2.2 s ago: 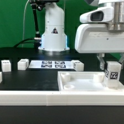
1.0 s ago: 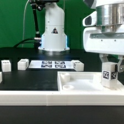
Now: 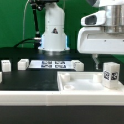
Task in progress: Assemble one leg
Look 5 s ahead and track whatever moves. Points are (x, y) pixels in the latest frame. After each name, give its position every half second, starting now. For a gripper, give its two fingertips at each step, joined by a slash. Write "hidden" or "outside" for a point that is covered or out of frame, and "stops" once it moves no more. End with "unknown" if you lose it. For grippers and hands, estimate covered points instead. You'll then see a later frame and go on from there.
gripper: (102, 69)/outside (99, 70)/(122, 70) (99, 70)/(121, 69) (105, 70)/(115, 69) (106, 70)/(117, 70) (108, 70)/(118, 71) (108, 69)/(119, 71) (103, 68)/(123, 72) (101, 70)/outside (102, 73)/outside (106, 73)/(120, 72)

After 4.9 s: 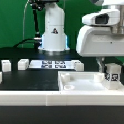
gripper: (106, 73)/(120, 72) (107, 72)/(118, 73) (106, 72)/(117, 74) (107, 72)/(116, 75) (109, 71)/(114, 75) (107, 70)/(117, 76) (104, 71)/outside (103, 72)/outside (100, 72)/outside (103, 73)/(117, 73) (106, 72)/(117, 73)

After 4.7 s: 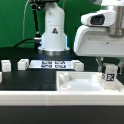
white table leg with tags: (109, 77) (110, 77) (111, 77) (111, 77) (111, 77) (111, 77) (111, 77) (111, 77) (111, 77) (111, 77) (106, 77)
gripper: (104, 73)/(115, 73) (106, 73)/(117, 74) (107, 72)/(116, 75) (110, 72)/(115, 75) (110, 72)/(113, 75) (106, 70)/(118, 77) (103, 71)/(123, 76) (100, 72)/outside (99, 73)/(123, 73) (106, 73)/(117, 73) (103, 73)/(114, 74)

